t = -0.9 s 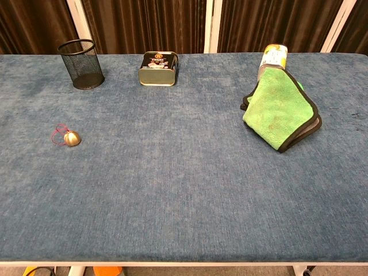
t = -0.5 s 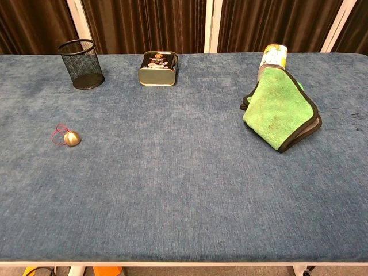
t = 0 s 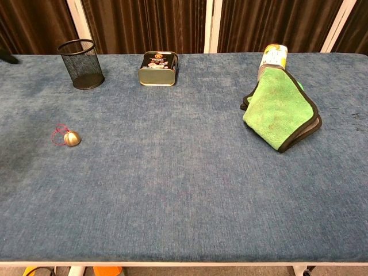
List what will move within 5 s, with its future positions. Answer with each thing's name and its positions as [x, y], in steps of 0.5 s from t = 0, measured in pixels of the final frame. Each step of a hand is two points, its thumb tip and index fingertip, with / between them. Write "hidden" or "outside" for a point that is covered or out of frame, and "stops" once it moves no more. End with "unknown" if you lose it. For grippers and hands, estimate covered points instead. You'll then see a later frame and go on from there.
small brass bell with red string: [71, 138] [71, 138] [71, 138] [72, 138] [72, 137] [72, 137] [72, 137] [72, 137] [72, 131] [69, 118] [69, 113]
left robot hand: [0, 103]/[18, 62] [56, 138]/[80, 98] [66, 145]/[82, 117] [66, 138]/[75, 122] [68, 136]/[74, 125] [69, 133]/[73, 126] [70, 133]/[71, 128] [70, 133]/[68, 129] [69, 126]/[67, 122] [68, 115]/[66, 111] [67, 110]/[64, 106]

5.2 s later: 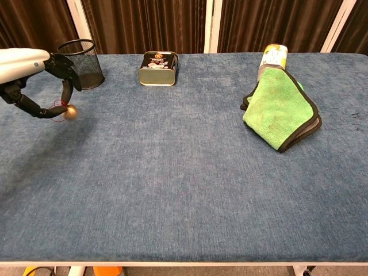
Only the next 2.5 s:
small brass bell with red string: [70, 112] [52, 105] [68, 104] [71, 125] [74, 134] [71, 133]
left robot hand: [66, 108]/[64, 104] [53, 99]/[50, 95] [63, 96]/[60, 92] [69, 120]/[67, 116] [72, 129]/[73, 120] [68, 126]/[81, 99]

